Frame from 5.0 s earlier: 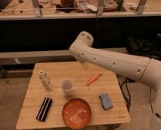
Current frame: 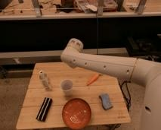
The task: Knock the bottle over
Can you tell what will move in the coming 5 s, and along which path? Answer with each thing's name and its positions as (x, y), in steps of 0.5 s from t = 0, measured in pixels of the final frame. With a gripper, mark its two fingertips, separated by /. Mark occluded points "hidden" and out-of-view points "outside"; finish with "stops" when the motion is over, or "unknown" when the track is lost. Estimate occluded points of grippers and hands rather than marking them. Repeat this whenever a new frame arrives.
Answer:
robot's right gripper: (74, 68)/(67, 62) (71, 69)/(64, 63) (69, 70)/(62, 64) (68, 71)/(61, 65) (65, 71)/(58, 66) (61, 71)/(54, 66) (59, 72)/(51, 67) (55, 72)/(51, 69) (54, 72)/(50, 70) stops

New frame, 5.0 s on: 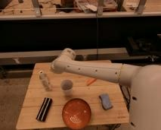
robot's right gripper: (53, 72)/(49, 70) (53, 72)/(49, 70) (52, 72)/(49, 71) (53, 72)/(50, 70) (55, 72)/(51, 70) (55, 72)/(52, 70) (57, 71)/(53, 70) (56, 72)/(53, 70) stops

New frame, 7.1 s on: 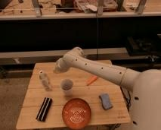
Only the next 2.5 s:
robot's right gripper: (55, 73)/(51, 71) (48, 71)/(44, 71) (42, 70)/(38, 70) (41, 71)/(37, 70) (40, 71)/(36, 71) (44, 78)/(39, 78)

